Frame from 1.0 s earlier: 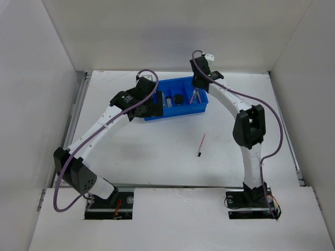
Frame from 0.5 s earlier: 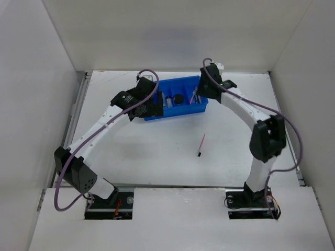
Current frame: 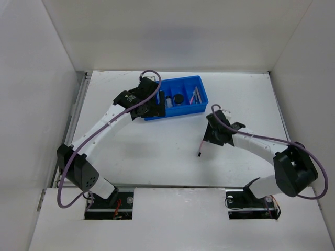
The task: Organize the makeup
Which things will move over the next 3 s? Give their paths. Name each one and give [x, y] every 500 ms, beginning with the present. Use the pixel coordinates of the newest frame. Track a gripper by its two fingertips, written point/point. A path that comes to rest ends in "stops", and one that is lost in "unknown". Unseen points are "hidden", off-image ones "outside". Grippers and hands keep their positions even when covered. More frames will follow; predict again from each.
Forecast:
pink makeup brush with black tip: [202, 145] [202, 145] [198, 143] [201, 123] [197, 93] [194, 94] [193, 96]
robot's right gripper: [205, 138]/[213, 141] [197, 144]/[203, 146] [197, 141]/[198, 142] [204, 130]/[205, 130] [203, 81]/[203, 81] [193, 81]/[205, 83] [219, 87]/[237, 95]

